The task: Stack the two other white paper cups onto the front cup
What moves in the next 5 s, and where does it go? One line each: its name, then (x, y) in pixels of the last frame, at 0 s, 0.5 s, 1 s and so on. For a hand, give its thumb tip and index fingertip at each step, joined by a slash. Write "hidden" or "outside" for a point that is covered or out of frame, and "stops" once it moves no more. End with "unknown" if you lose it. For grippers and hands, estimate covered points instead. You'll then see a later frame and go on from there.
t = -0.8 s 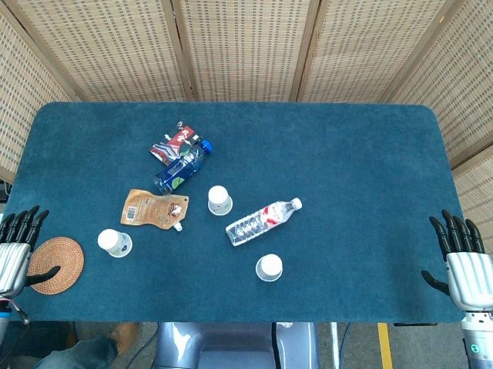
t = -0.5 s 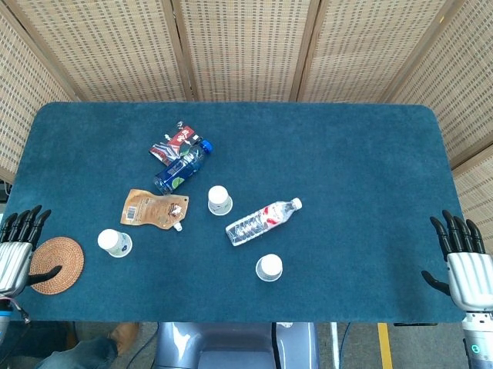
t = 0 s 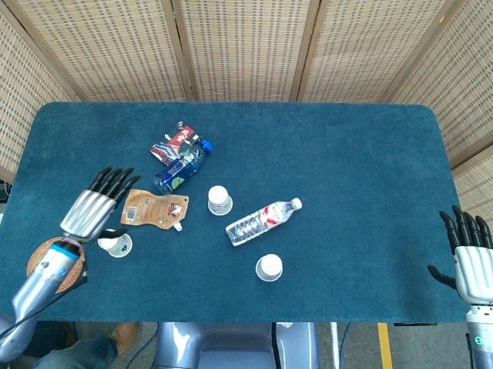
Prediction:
white paper cup: (220, 200) (220, 200) (222, 201) (227, 195) (254, 251) (263, 260) (270, 267) stops
left robot hand: (127, 230)/(139, 177) (196, 207)/(220, 173) (215, 208)/(230, 185) (221, 203)/(233, 182) (242, 257)/(265, 238) (252, 264)/(277, 246) (259, 269)/(287, 250) (251, 268)/(293, 240) (168, 259)/(196, 224) (113, 255)/(132, 216) (107, 255)/(120, 224)
right robot hand: (428, 266)/(440, 211) (443, 260)/(461, 205) (449, 258)/(470, 204) (448, 258)/(468, 204) (446, 260)/(465, 205) (448, 259)/(468, 205) (450, 259)/(471, 205) (448, 259)/(470, 205) (442, 261)/(461, 207) (438, 262)/(454, 208) (437, 262)/(453, 208)

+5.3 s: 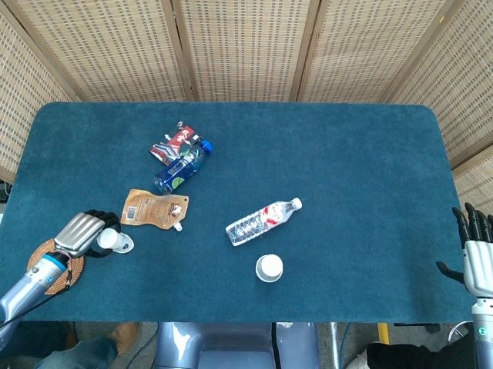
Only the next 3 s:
white paper cup: (116, 241) (165, 237) (217, 247) (257, 262) (268, 266) stops
left robot hand: (111, 251)/(119, 230) (158, 249)/(169, 227) (209, 256)/(226, 237) (250, 270)/(269, 253) (259, 275)/(282, 257) (255, 276)/(289, 250) (241, 261)/(283, 224)
right robot hand: (437, 262)/(453, 208) (437, 262)/(454, 208) (442, 261)/(461, 207) (447, 261)/(467, 207) (447, 261)/(468, 207) (447, 261)/(467, 207) (444, 261)/(464, 208)

